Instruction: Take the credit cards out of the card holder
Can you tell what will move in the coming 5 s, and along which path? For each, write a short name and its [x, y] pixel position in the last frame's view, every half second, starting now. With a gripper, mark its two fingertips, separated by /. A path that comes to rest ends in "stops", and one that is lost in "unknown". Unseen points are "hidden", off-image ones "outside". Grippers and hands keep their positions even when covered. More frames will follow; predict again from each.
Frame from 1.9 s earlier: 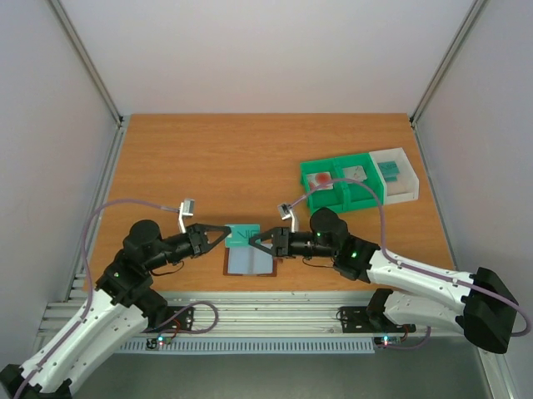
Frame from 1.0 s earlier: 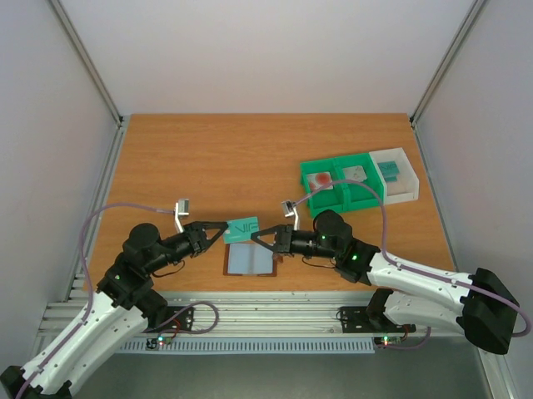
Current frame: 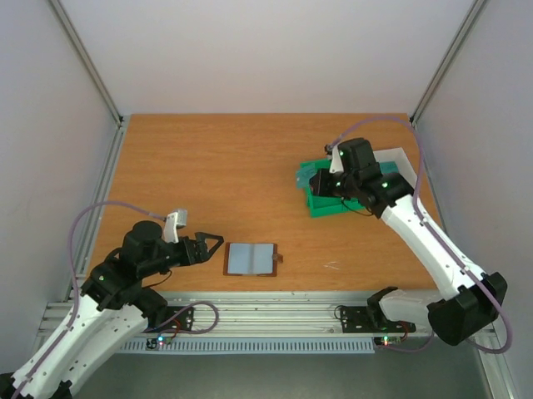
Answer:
teal VIP card: [309, 176] hidden [393, 167] [391, 169] [389, 166] [388, 165] [388, 165] [387, 166] [388, 168] [388, 169] hidden
robot's left gripper: [201, 243]/[222, 240] [201, 246]/[222, 245] [202, 246]/[224, 245] [211, 239]/[233, 236] [220, 236]/[241, 231] [227, 233]/[248, 226] [228, 231]/[249, 224] [227, 230]/[248, 223] [224, 229]/[245, 222] [208, 228]/[233, 221] [181, 208]/[212, 203]
robot's right gripper: [311, 183]/[311, 183] [370, 171]/[370, 171] [396, 168]/[396, 168] [397, 167]/[397, 167] [391, 166]/[391, 166] [388, 164]/[390, 163] [387, 165]/[393, 165] [389, 163]/[397, 162] [389, 158]/[400, 158] [371, 156]/[384, 156] [326, 161]/[345, 157]

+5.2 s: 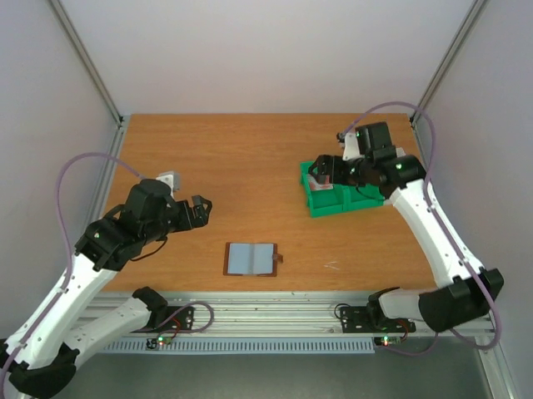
robot's left gripper: [177, 210]/[208, 205] [181, 224]/[209, 222] [213, 249]/[227, 247] [227, 254]/[237, 251] [226, 257]/[238, 254] [237, 254]/[241, 253] [246, 250]/[249, 248] [250, 253]/[253, 251] [253, 253]/[258, 251] [255, 256]/[255, 256] [247, 259]/[253, 257]
robot's right gripper: [310, 178]/[335, 168] [306, 217]/[331, 205] [301, 235]/[310, 232] [271, 255]/[278, 252] [267, 258]/[274, 255] [266, 261]/[271, 259] stops

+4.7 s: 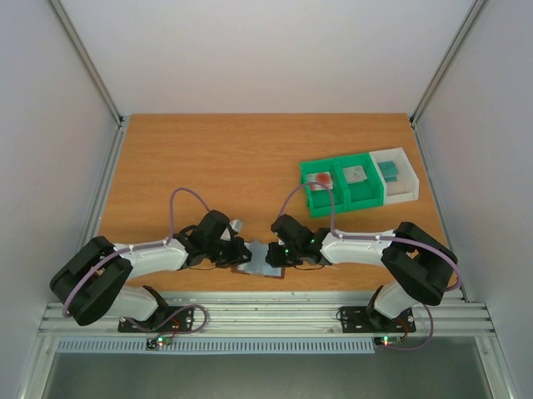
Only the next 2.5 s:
robot's left gripper: [253, 258]/[253, 258] [245, 255]/[251, 253] [226, 246]/[243, 243] [185, 223]/[214, 221] [143, 216]/[175, 216] [142, 220]/[174, 222]
robot's right gripper: [267, 262]/[270, 260] [267, 262]/[270, 260] [271, 260]/[276, 257] [274, 230]/[301, 214] [303, 220]/[333, 203] [310, 219]/[342, 203]

